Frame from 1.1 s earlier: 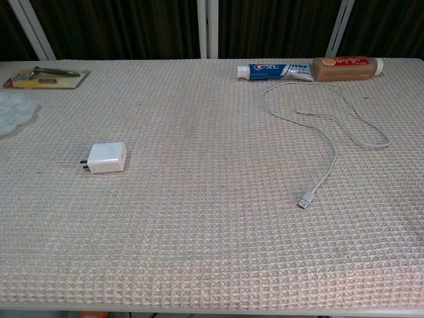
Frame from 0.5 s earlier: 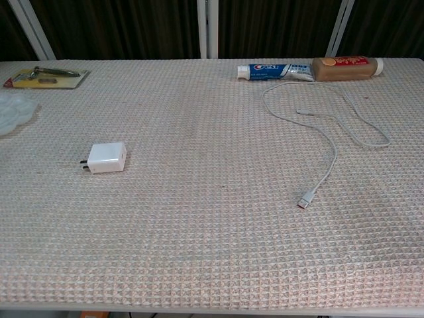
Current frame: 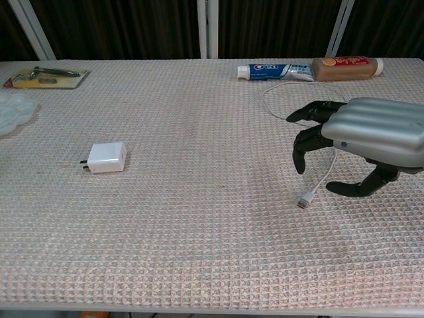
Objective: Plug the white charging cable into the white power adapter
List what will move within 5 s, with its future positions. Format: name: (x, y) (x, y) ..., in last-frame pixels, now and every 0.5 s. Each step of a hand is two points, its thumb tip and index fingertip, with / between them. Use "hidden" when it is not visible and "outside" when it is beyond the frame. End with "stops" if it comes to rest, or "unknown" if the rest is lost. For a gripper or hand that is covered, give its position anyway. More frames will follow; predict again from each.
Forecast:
white charging cable: (326, 127) (326, 127) (326, 127) (326, 126) (328, 118) (335, 108) (344, 105) (347, 106) (348, 108) (339, 108) (321, 106)
white power adapter: (106, 158) (106, 158) (106, 158) (106, 158) (106, 158) (106, 158) (106, 158) (106, 157) (107, 156) (133, 125) (155, 91)
left robot hand: outside outside outside outside outside (30, 150)/(53, 109) (87, 173)/(104, 135) (105, 173)/(108, 140) (109, 169)/(107, 143) (137, 137)/(131, 112) (161, 105)/(152, 77)
right robot hand: (326, 186)/(301, 174) (319, 197)/(303, 189) (318, 201)/(305, 195) (314, 196)/(305, 190) (328, 152)/(321, 145) (360, 97)/(354, 88) (386, 75)/(380, 64) (395, 80)/(390, 69) (398, 85)/(393, 74) (368, 85)/(362, 74) (272, 80)/(268, 70)

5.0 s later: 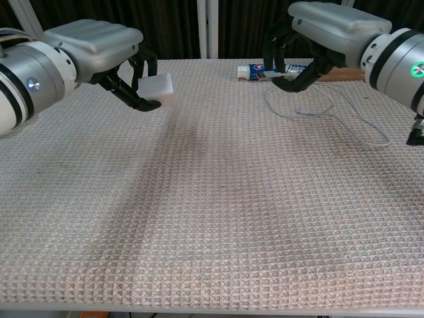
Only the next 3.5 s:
white charging cable: (321, 106) (299, 104) (291, 104) (290, 105) (289, 105) (288, 106) (287, 106) (285, 112)
white power adapter: (155, 91) (153, 77) (158, 77) (161, 79) (162, 80) (162, 83) (158, 86) (145, 115)
left robot hand: (161, 105)/(152, 77) (160, 92)/(148, 64) (165, 91)/(153, 64) (166, 92)/(156, 65) (168, 94)/(157, 66) (168, 97)/(158, 69) (165, 99)/(154, 72) (143, 132)/(144, 96)
right robot hand: (272, 80)/(268, 70) (213, 79)/(211, 70) (197, 79)/(195, 70) (189, 82)/(188, 74) (187, 84)/(185, 75) (185, 87)/(184, 79) (201, 100)/(193, 56) (265, 99)/(251, 26)

